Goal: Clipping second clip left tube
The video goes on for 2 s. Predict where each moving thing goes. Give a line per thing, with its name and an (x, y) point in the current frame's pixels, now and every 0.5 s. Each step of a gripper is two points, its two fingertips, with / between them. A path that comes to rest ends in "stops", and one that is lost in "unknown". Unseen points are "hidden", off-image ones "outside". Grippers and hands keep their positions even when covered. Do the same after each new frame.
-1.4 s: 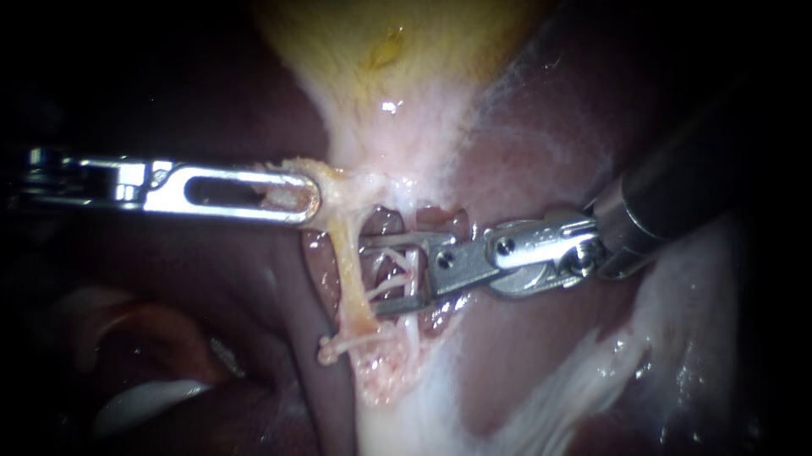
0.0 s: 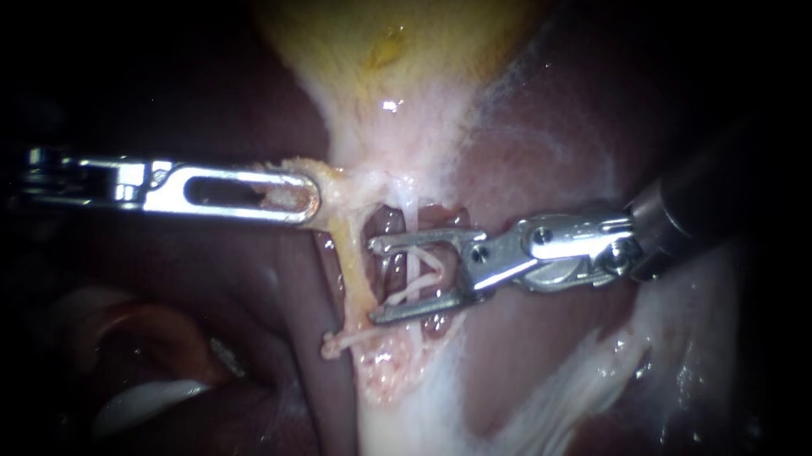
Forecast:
white surgical clip: (411, 275) (396, 298) (374, 317) (355, 328) (346, 332)
right gripper: (370, 243)/(370, 318) (356, 268)/(353, 341) (333, 287)/(332, 359) (313, 305)/(315, 366) (306, 329)/(306, 347)

